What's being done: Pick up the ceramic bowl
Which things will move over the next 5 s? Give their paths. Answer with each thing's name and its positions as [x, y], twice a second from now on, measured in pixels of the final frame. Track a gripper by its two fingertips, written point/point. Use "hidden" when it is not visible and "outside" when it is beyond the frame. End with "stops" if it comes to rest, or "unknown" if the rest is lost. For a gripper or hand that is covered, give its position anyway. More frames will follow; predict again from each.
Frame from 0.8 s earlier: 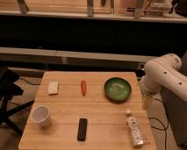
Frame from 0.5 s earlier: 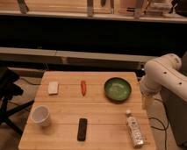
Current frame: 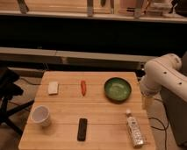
robot's right gripper: [145, 109]/[139, 88] [145, 109]/[139, 88] [142, 105]/[135, 85] [141, 104]/[134, 84] [140, 102]/[131, 82] [139, 101]/[129, 82] [139, 101]/[129, 83] [137, 101]/[127, 83] [136, 101]/[126, 84] [135, 102]/[125, 85] [134, 102]/[123, 86]

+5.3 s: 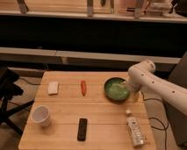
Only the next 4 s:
green ceramic bowl: [118, 90] [118, 90] [118, 90] [118, 90] [118, 89] [118, 88] [118, 87] [117, 84] [117, 83]
robot's right gripper: [133, 103]/[122, 87] [132, 105]/[122, 89] [132, 105]/[122, 90] [130, 103]/[124, 95] [127, 99]/[126, 99] [127, 95]/[127, 94] [127, 93]/[126, 92] [127, 90]/[126, 89] [128, 88]/[127, 87]

